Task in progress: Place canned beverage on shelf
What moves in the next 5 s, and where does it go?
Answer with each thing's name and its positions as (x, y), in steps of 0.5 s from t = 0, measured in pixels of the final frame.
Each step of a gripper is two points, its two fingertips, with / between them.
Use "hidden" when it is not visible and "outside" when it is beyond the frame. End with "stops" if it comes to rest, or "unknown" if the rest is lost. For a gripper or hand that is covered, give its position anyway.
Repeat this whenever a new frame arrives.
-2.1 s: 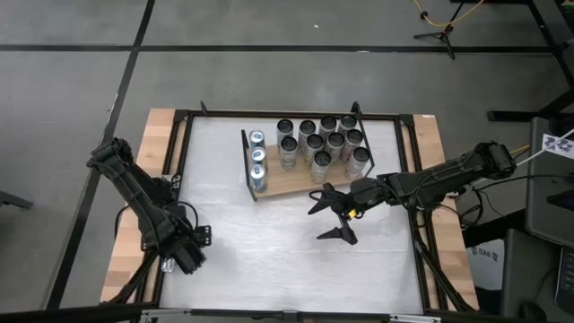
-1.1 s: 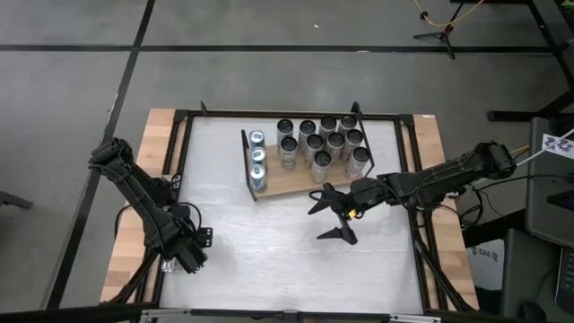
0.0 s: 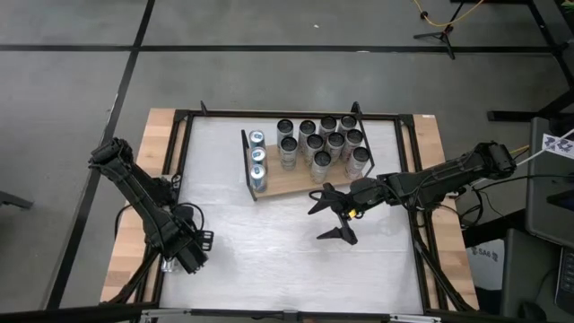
robot's left gripper: (174, 238)/(193, 239) (201, 223)/(213, 231) (238, 221)/(237, 236) (233, 218)/(223, 231) (234, 221)/(222, 235) (234, 221)/(221, 236) (238, 214)/(229, 231) (241, 216)/(231, 233) stops

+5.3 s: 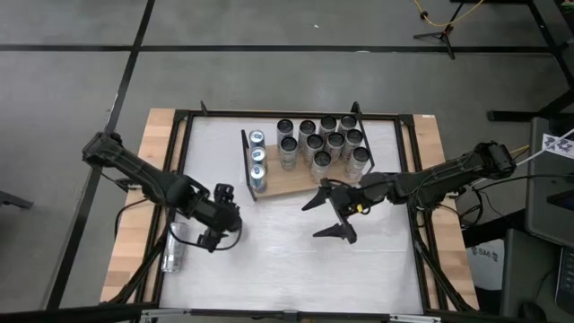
silver can with dark top: (235, 226) (235, 226) (235, 226) (235, 226) (235, 226) (235, 226) (235, 226) (235, 227) (235, 228) (247, 223) (279, 207)
robot's left gripper: (235, 212)/(229, 234) (219, 203)/(215, 227) (216, 203)/(212, 227) (210, 205)/(208, 229) (207, 209)/(205, 233) (207, 209)/(206, 233) (207, 208)/(206, 232) (207, 208)/(206, 232) (208, 207)/(208, 231) (209, 206)/(208, 230) (210, 202)/(211, 227)
robot's right gripper: (313, 235)/(302, 210) (306, 228)/(297, 202) (263, 235)/(254, 207) (238, 243)/(229, 217) (233, 240)/(225, 215) (232, 238)/(225, 214) (234, 239)/(227, 215) (236, 239)/(229, 217) (234, 235)/(229, 220) (245, 230)/(241, 213) (275, 214)/(272, 195)

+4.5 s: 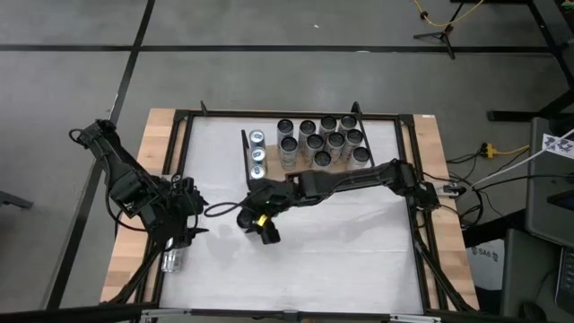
silver can with dark top: (247, 223) (279, 207) (288, 187) (293, 174) stops
robot's right gripper: (245, 230)/(241, 213) (275, 214)/(272, 195) (291, 202)/(290, 184) (288, 176)/(290, 160) (289, 173)/(292, 158) (289, 172)/(293, 157) (289, 173)/(293, 156) (289, 173)/(293, 156) (290, 174)/(294, 156) (289, 177)/(294, 154) (295, 176)/(299, 152)

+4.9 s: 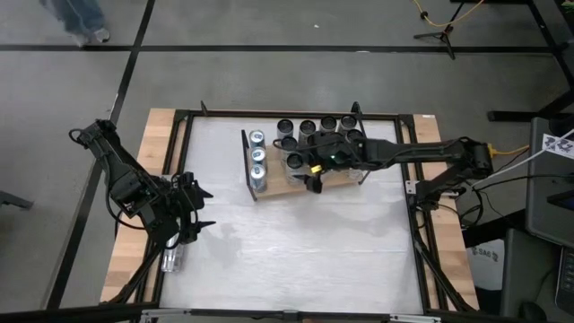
silver can with dark top: (174, 248) (174, 248) hidden hidden hidden hidden (175, 251) (181, 260) (188, 265) hidden hidden
robot's left gripper: (213, 198)/(215, 222) (207, 213)/(212, 234) (184, 224)/(200, 239) (180, 229)/(197, 243) (172, 231)/(191, 243) (163, 226)/(182, 237) (170, 233)/(188, 244) (188, 245)/(204, 258) (196, 245)/(209, 256) (217, 244)/(227, 253) (268, 231)/(272, 244)
robot's right gripper: (293, 175)/(297, 152) (302, 176)/(305, 152) (305, 198)/(303, 173) (312, 226)/(305, 199) (313, 234)/(304, 207) stops

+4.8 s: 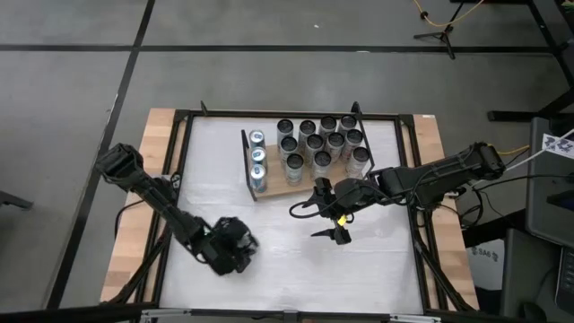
robot's left gripper: (246, 239)/(253, 250) (292, 228)/(291, 243) (307, 218)/(303, 233) (316, 213)/(315, 228) (313, 213)/(315, 228) (313, 212)/(315, 230) (313, 211)/(316, 229) (314, 208)/(316, 227) (311, 199)/(314, 220) (286, 211)/(285, 232) (280, 238)/(279, 250)
robot's right gripper: (311, 235)/(302, 208) (311, 235)/(303, 209) (308, 237)/(300, 210) (312, 239)/(303, 212) (311, 237)/(304, 210) (311, 237)/(304, 210) (311, 237)/(304, 210) (311, 237)/(304, 209) (328, 231)/(320, 202) (329, 236)/(322, 208) (324, 238)/(323, 212)

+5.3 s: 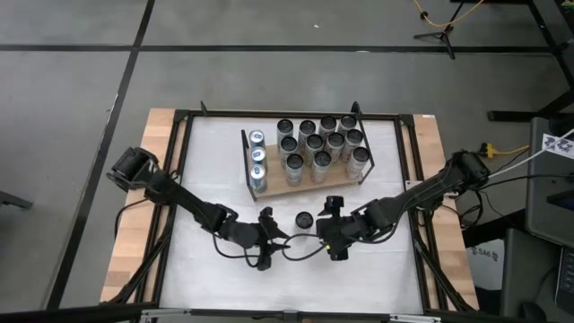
robot's left gripper: (290, 239)/(290, 247) (296, 229)/(297, 235) (296, 220)/(297, 227) (292, 217)/(293, 223) (292, 231)/(293, 238) (296, 226)/(297, 233) (297, 218)/(298, 224) (297, 208)/(299, 215) (295, 211)/(297, 218) (293, 215)/(295, 222) (288, 223)/(288, 230)
robot's right gripper: (320, 241)/(319, 216) (314, 246)/(313, 220) (316, 253)/(313, 227) (323, 263)/(314, 238) (320, 241)/(318, 215) (315, 241)/(312, 215) (319, 249)/(314, 223) (320, 260)/(312, 235) (325, 260)/(316, 235) (312, 251)/(305, 223) (303, 239)/(302, 211)

